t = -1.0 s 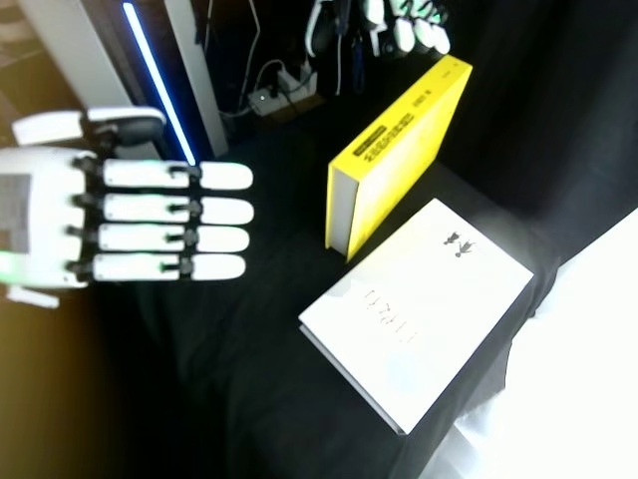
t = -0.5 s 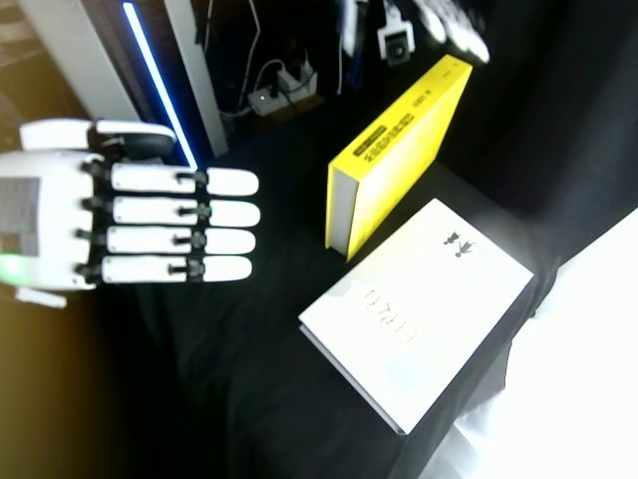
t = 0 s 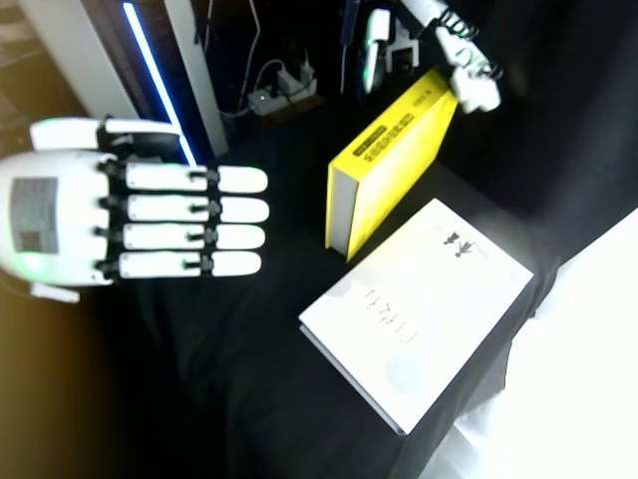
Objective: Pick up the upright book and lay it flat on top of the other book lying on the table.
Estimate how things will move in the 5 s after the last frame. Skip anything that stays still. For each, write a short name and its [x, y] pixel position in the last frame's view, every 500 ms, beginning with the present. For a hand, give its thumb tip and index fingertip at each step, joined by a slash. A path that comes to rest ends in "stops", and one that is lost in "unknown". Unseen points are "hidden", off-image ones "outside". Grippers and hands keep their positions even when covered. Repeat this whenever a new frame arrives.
yellow book: [390, 158] [351, 152] [338, 139] [319, 121] [301, 103] [290, 125] [297, 139] [360, 144] [394, 190] [428, 237] [441, 251]
white illustrated book: [415, 314] [415, 314] [415, 314] [415, 314] [415, 314] [415, 314] [415, 314] [416, 315] [420, 318] [424, 321] [427, 323]
left robot hand: [179, 135]/[266, 180] [186, 140]/[272, 184] [182, 72]/[279, 88] [215, 87]/[290, 94] [248, 102]/[301, 99] [247, 135]/[293, 135] [234, 141]/[285, 136] [297, 114]/[355, 85] [312, 157]/[383, 152] [328, 201]/[411, 218] [320, 202]/[418, 244]
right robot hand: [368, 90]/[466, 104] [341, 82]/[383, 106] [324, 62]/[367, 79] [319, 41]/[358, 50] [313, 20]/[349, 21] [303, 22]/[392, 0] [311, 34]/[424, 4] [321, 36]/[426, 18] [322, 38]/[425, 16] stops

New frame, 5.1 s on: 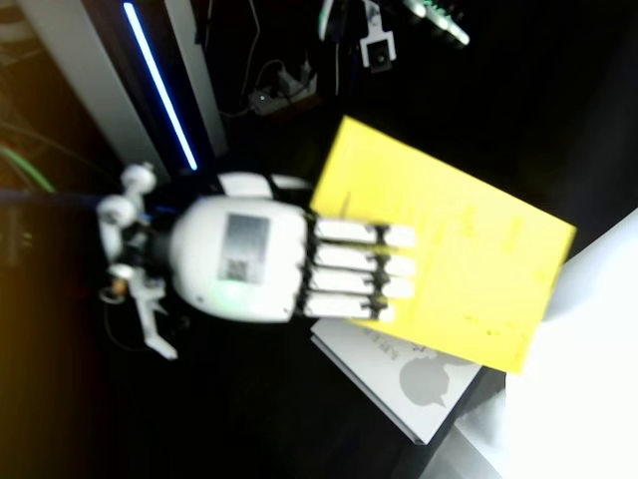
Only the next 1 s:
yellow book: [437, 244] [389, 255] [385, 253]
left robot hand: [312, 190]/[414, 237] [278, 170]/[393, 212] [194, 66]/[322, 92]
right robot hand: [323, 38]/[421, 14] [332, 48]/[426, 14] [339, 46]/[437, 14]

